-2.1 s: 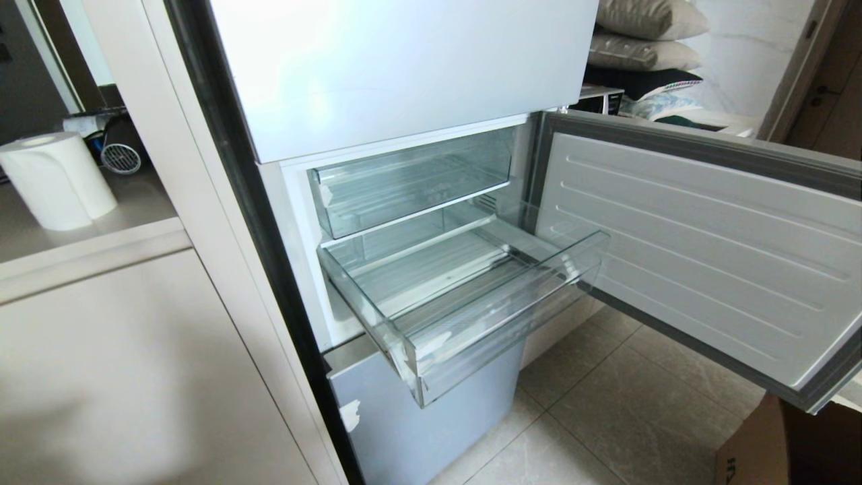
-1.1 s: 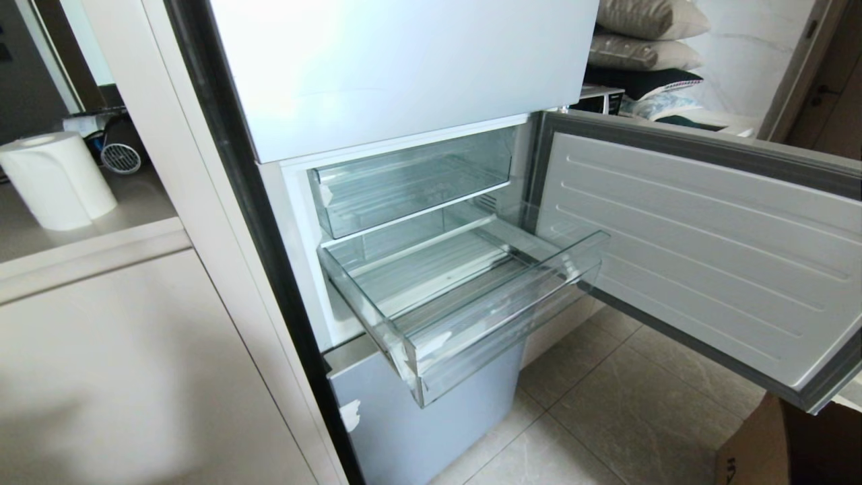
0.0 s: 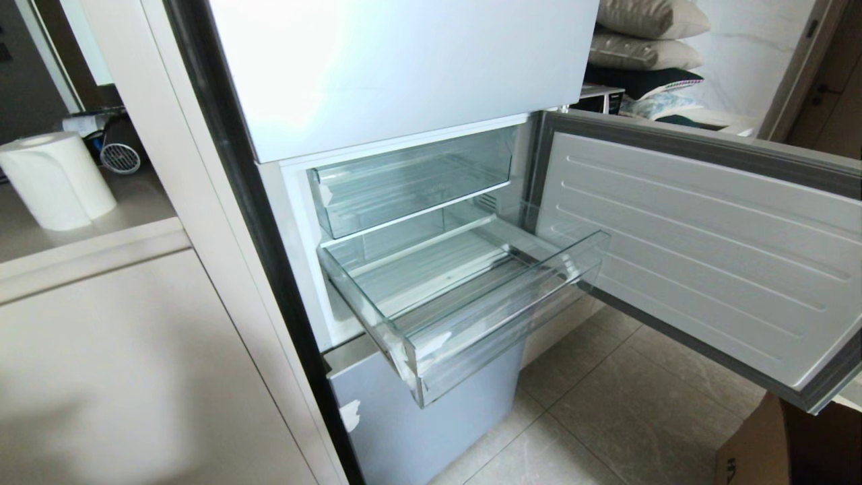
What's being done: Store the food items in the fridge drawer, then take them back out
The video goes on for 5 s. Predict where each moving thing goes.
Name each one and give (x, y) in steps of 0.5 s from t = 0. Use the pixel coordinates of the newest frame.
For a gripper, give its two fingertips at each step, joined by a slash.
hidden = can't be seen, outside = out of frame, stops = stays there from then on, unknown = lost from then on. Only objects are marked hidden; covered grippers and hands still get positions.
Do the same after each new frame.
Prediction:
red apple: hidden hidden hidden hidden hidden (827, 445) (796, 459) (794, 461) (795, 455) (803, 400) (783, 294)
robot's right gripper: outside outside outside outside outside (802, 427)/(850, 433) (759, 452)/(795, 449) (759, 454)/(796, 450) (758, 449)/(794, 444) (772, 413)/(815, 400) (753, 266)/(798, 260)

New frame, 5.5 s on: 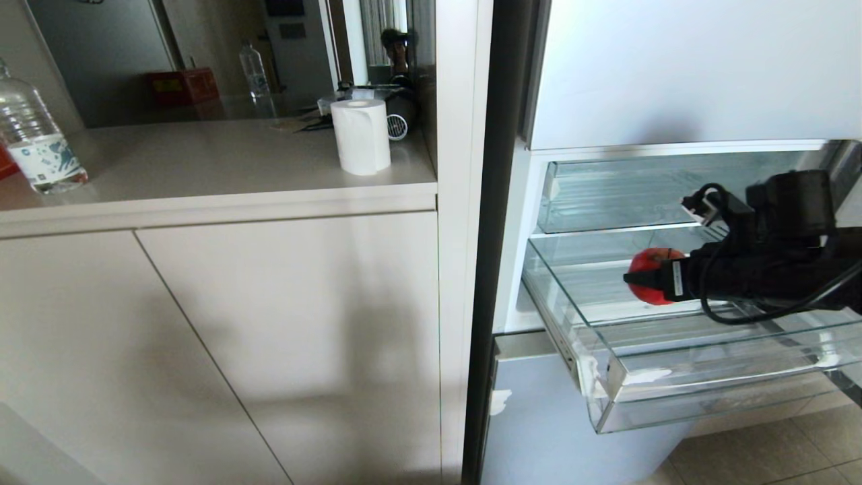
red apple: (659, 276) (632, 291) (619, 305) (616, 311) (616, 311) (616, 311) (577, 304) (484, 293) (387, 295) (376, 296) (376, 296)
robot's right gripper: (631, 273)/(671, 269) (602, 290)/(640, 287) (588, 301)/(630, 298) (595, 297)/(645, 295) (712, 268)/(744, 268) outside outside stops

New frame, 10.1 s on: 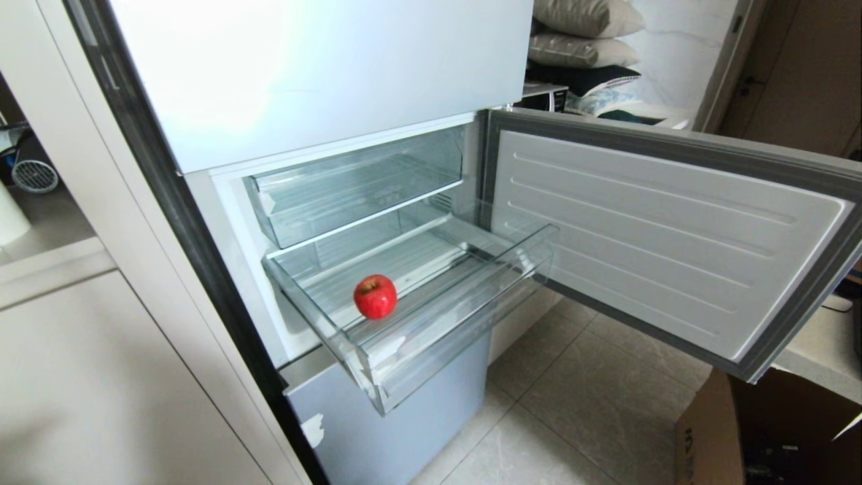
small orange pumpkin: hidden hidden hidden (734, 322) (681, 292) (600, 246) (531, 210) (494, 205) (469, 213) (466, 212) (462, 229)
robot's right gripper: outside outside outside (750, 337)/(805, 345) (614, 273)/(656, 277) (567, 223)/(605, 228) (510, 202)/(545, 202) (473, 202)/(507, 197) (449, 213)/(482, 206) stops

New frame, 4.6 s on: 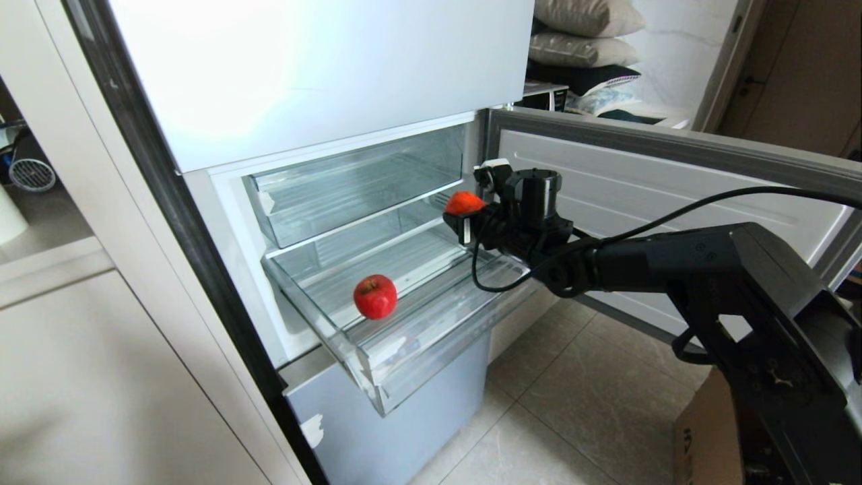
small orange pumpkin: (466, 212) (461, 233) (456, 254) (454, 263) stops
robot's right gripper: (445, 211)/(478, 203) (445, 210)/(478, 203) (443, 214)/(482, 206) (443, 210)/(488, 201) (452, 196)/(503, 189) (466, 212)/(522, 205) (473, 226)/(533, 220) (490, 268)/(550, 261) (493, 299)/(534, 296) (522, 324)/(523, 324) (519, 330)/(520, 330)

